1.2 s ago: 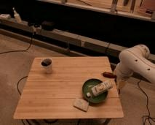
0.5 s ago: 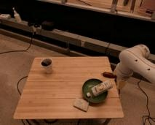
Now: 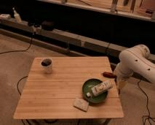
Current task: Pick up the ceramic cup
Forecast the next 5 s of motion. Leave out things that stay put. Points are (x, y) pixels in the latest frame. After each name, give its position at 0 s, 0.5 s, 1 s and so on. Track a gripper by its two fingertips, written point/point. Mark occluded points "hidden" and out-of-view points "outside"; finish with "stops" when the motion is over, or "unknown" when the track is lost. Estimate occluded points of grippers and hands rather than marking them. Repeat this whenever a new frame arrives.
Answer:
robot's right gripper: (119, 89)/(115, 74) (119, 89)/(115, 74) (114, 87)/(109, 73) (93, 85)/(84, 74) (86, 84)/(75, 74) (85, 81)/(75, 72) (80, 69)/(68, 63) (71, 64)/(59, 60) (67, 65)/(55, 62) (67, 64)/(55, 61) (64, 65)/(52, 62)

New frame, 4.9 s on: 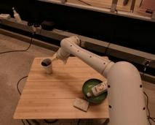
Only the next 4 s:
white cup with dark contents: (47, 66) (47, 66) (47, 66) (47, 66) (48, 63) (50, 55) (49, 52) (49, 55) (49, 56)
robot's right gripper: (65, 65)/(53, 62) (62, 65)/(50, 62) (59, 66)/(48, 64) (54, 67)/(51, 67) (54, 64)/(53, 64) (58, 56)/(56, 56) (58, 53)/(56, 53) (58, 55)/(56, 55) (57, 57)/(55, 57)

